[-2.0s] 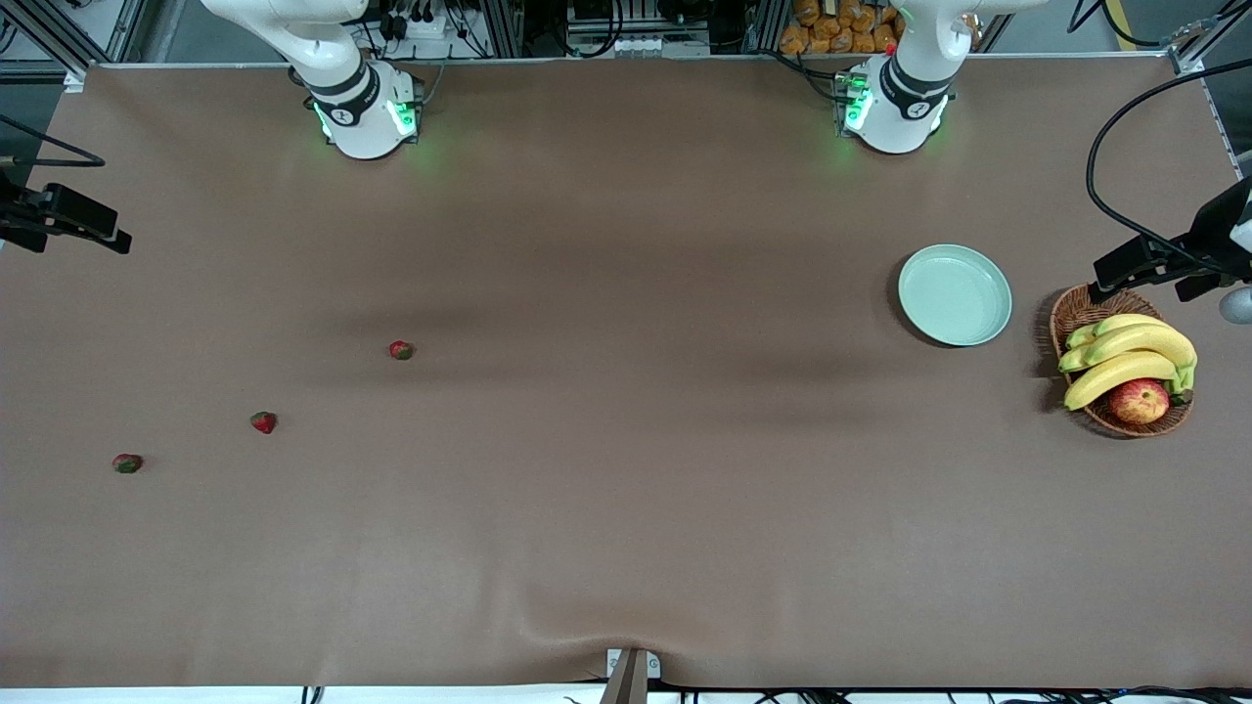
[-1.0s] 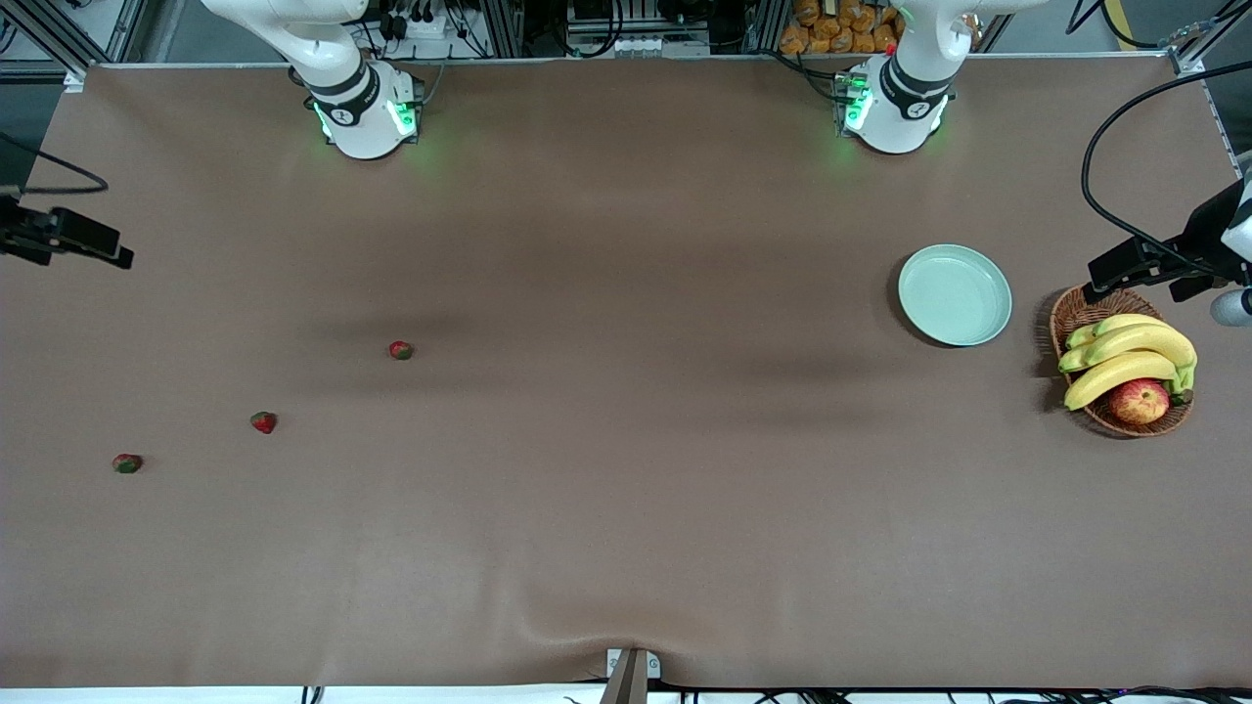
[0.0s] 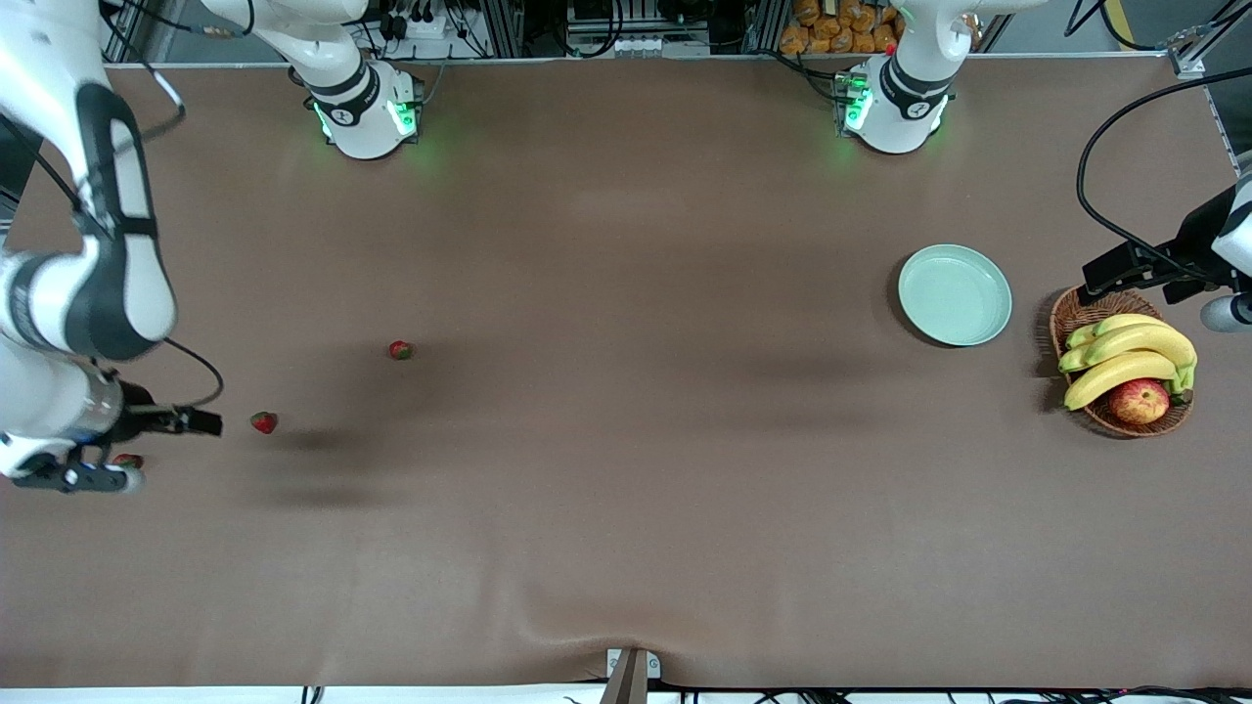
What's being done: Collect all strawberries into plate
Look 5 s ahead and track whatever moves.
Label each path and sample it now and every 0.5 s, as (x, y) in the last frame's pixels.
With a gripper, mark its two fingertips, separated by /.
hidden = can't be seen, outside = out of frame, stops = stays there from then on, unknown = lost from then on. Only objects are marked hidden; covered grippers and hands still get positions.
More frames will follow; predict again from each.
red strawberry: (264, 422) (264, 422) hidden (264, 422) hidden hidden hidden hidden hidden hidden (665, 379)
robot's left gripper: (1084, 300)/(1163, 297) (1084, 300)/(1162, 297) (1084, 300)/(1162, 297) (1083, 300)/(1162, 297) (1080, 303)/(1158, 299) (1078, 304)/(1155, 301) (1077, 304)/(1154, 301) (1058, 309)/(1133, 308) (1034, 319)/(1107, 319) (966, 349)/(1034, 348) (872, 382)/(936, 378)
robot's right gripper: (152, 426)/(215, 429) (193, 446)/(248, 448) (222, 426)/(273, 427) (236, 421)/(277, 422) (258, 426)/(274, 426) (284, 450)/(301, 444) (424, 437)/(438, 425) (588, 398)/(599, 382) (661, 371)/(669, 356) (647, 387)/(664, 354) (524, 414)/(558, 371)

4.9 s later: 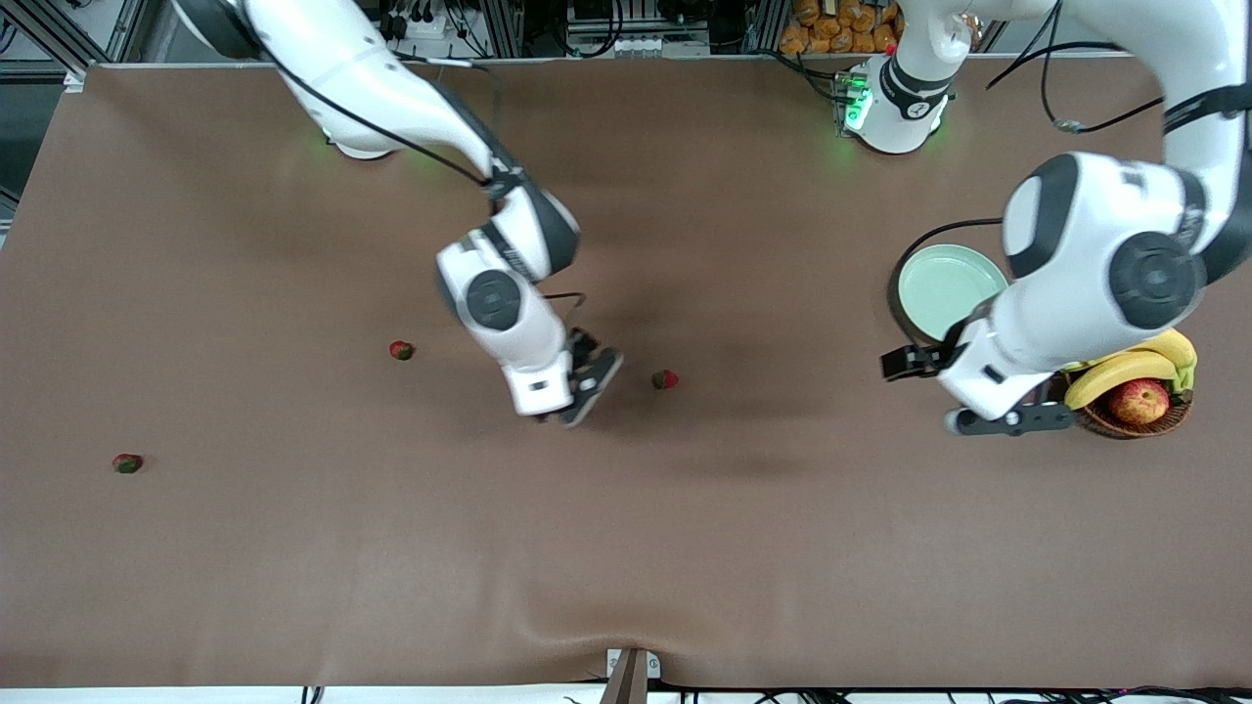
robot's left gripper: (891, 376)/(956, 372) (789, 406)/(849, 402) (725, 407)/(782, 404) (668, 392)/(722, 396) (644, 389)/(695, 394) (638, 378)/(679, 384) (649, 380)/(681, 385) (654, 381)/(678, 384) (655, 381)/(674, 383) (663, 383)/(681, 385) (726, 394)/(746, 394)
robot's right gripper: (558, 410)/(589, 366) (429, 397)/(471, 357) (367, 368)/(409, 333) (373, 366)/(413, 332) (379, 369)/(417, 337) (379, 367)/(410, 341) (390, 355)/(404, 344) (410, 371)/(423, 357) (447, 369)/(459, 354) (452, 368)/(464, 354) (503, 375)/(515, 360)

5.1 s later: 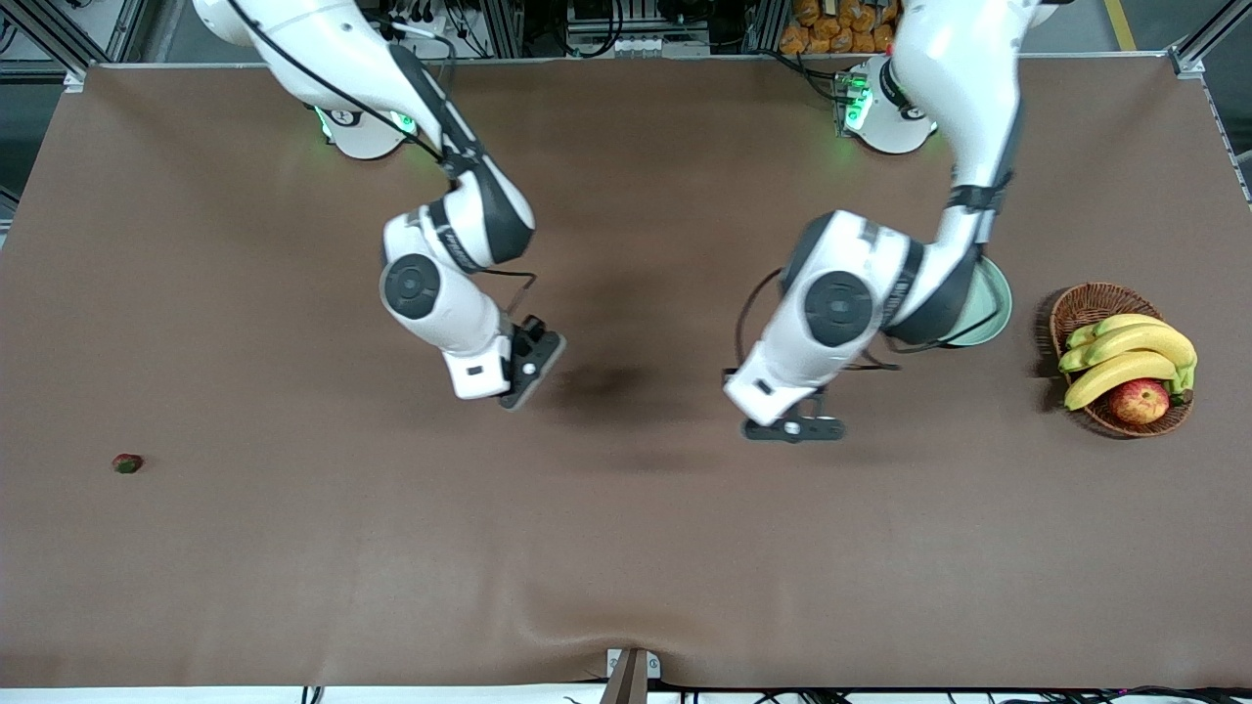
robot's left gripper: (749, 396)/(769, 396) (852, 386)/(872, 387) (920, 338)/(939, 339) (934, 310)/(951, 311) (932, 306)/(956, 308) (917, 330)/(968, 339) (835, 365)/(890, 377) (747, 384)/(802, 392) (680, 380)/(732, 385) (673, 379)/(718, 383) (675, 382)/(714, 385)
robot's right gripper: (525, 378)/(536, 363) (629, 386)/(641, 372) (681, 380)/(694, 368) (642, 406)/(680, 375) (463, 442)/(516, 420) (240, 469)/(300, 465) (65, 448)/(123, 449) (90, 461)/(144, 455) (89, 471)/(146, 458) (111, 468)/(142, 460) (131, 464)/(149, 458)

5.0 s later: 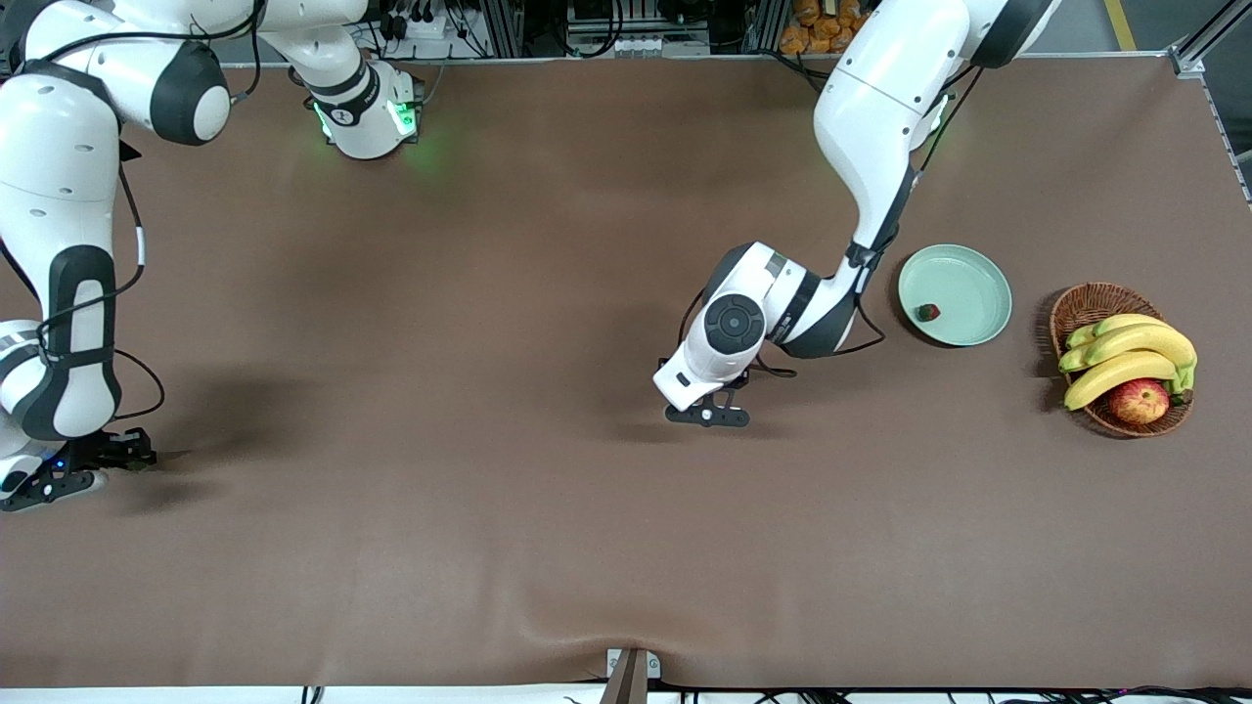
red strawberry: hidden hidden hidden hidden hidden hidden (982, 317) (991, 301) (984, 286) (982, 286) hidden
robot's left gripper: (675, 382)/(715, 385) (678, 379)/(698, 380) (685, 384)/(703, 384) (759, 398)/(778, 397) (875, 388)/(894, 387) (942, 346)/(960, 346) (963, 323)/(980, 324) (972, 312)/(998, 314) (961, 331)/(1009, 338) (921, 364)/(975, 375) (830, 378)/(886, 385)
robot's right gripper: (130, 464)/(148, 458) (132, 471)/(151, 462) (224, 461)/(238, 446) (402, 426)/(410, 406) (534, 391)/(537, 371) (624, 393)/(630, 374) (676, 376)/(681, 359) (694, 360)/(700, 341) (672, 387)/(689, 342) (592, 401)/(620, 353) (440, 424)/(488, 380)

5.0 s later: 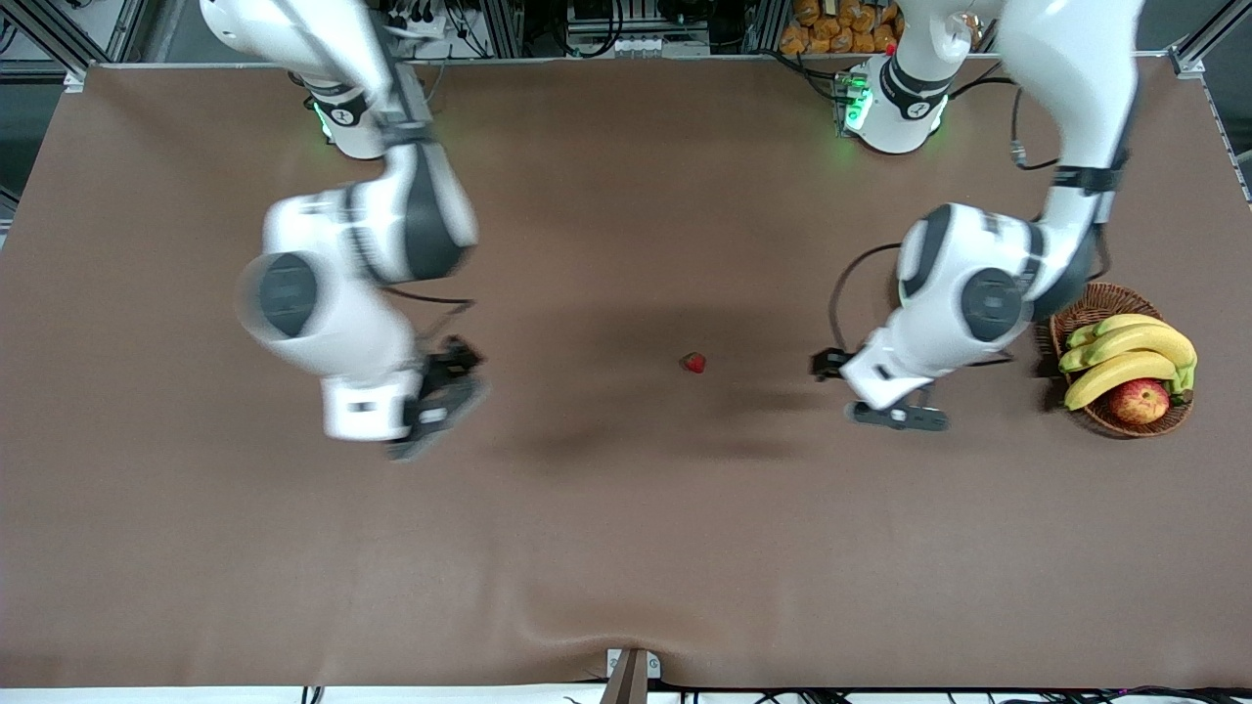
dark red strawberry: (692, 362) (692, 362) hidden hidden hidden hidden hidden (827, 366) (862, 351) (930, 321) (962, 297)
robot's left gripper: (819, 377)/(875, 383) (723, 366)/(778, 371) (672, 372)/(723, 376) (669, 367)/(714, 371) (675, 365)/(711, 368) (679, 365)/(707, 367) (686, 368)/(704, 369) (771, 379)/(791, 378) (901, 357)/(921, 356) (957, 320)/(975, 321) (964, 307)/(983, 309)
robot's right gripper: (420, 424)/(470, 381) (233, 383)/(293, 345) (157, 318)/(227, 297) (106, 265)/(181, 254) (57, 239)/(136, 233) (50, 234)/(130, 228) (56, 232)/(136, 226) (50, 235)/(129, 235) stops

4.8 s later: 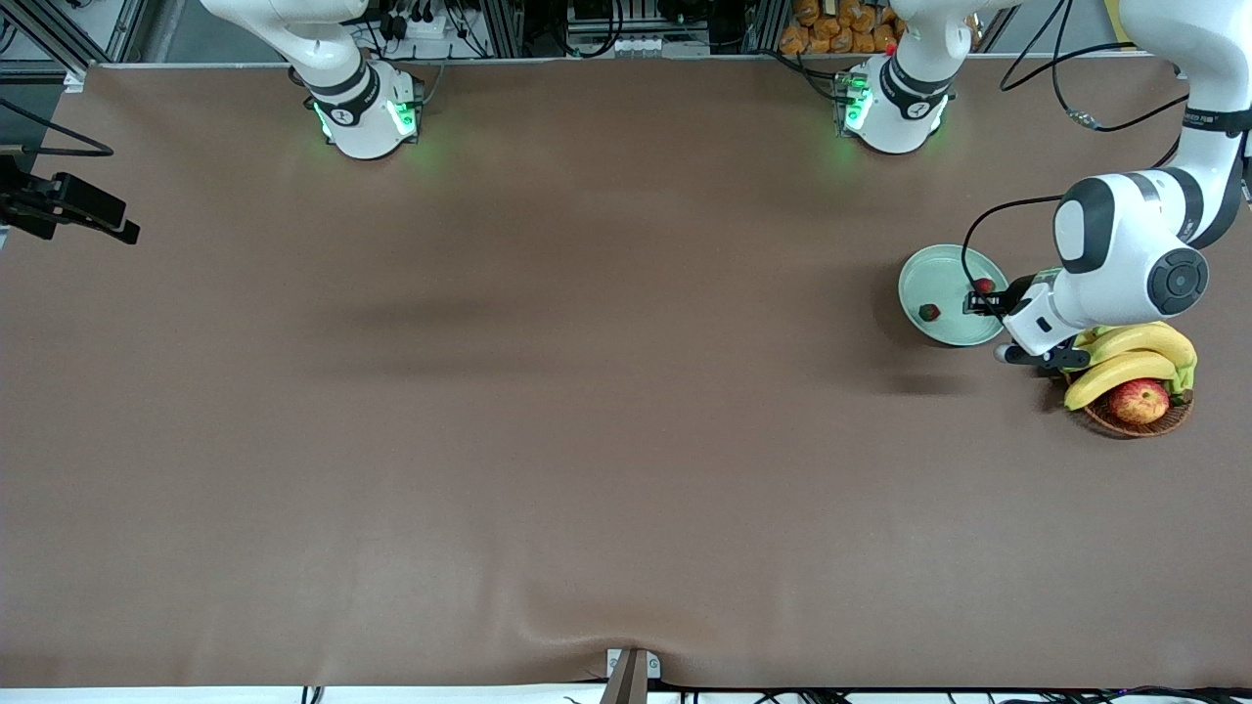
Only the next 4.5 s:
dark red strawberry: (974, 301) (940, 290) (916, 283) stops
robot's left gripper: (967, 309)/(984, 310) (955, 307)/(990, 310) (963, 348)/(1015, 354) (971, 394)/(1026, 402) (978, 416)/(1037, 427) (996, 444)/(1065, 458) (1038, 409)/(1116, 422) (1064, 290)/(1151, 301) (1065, 279)/(1152, 289) (1047, 290)/(1131, 294)

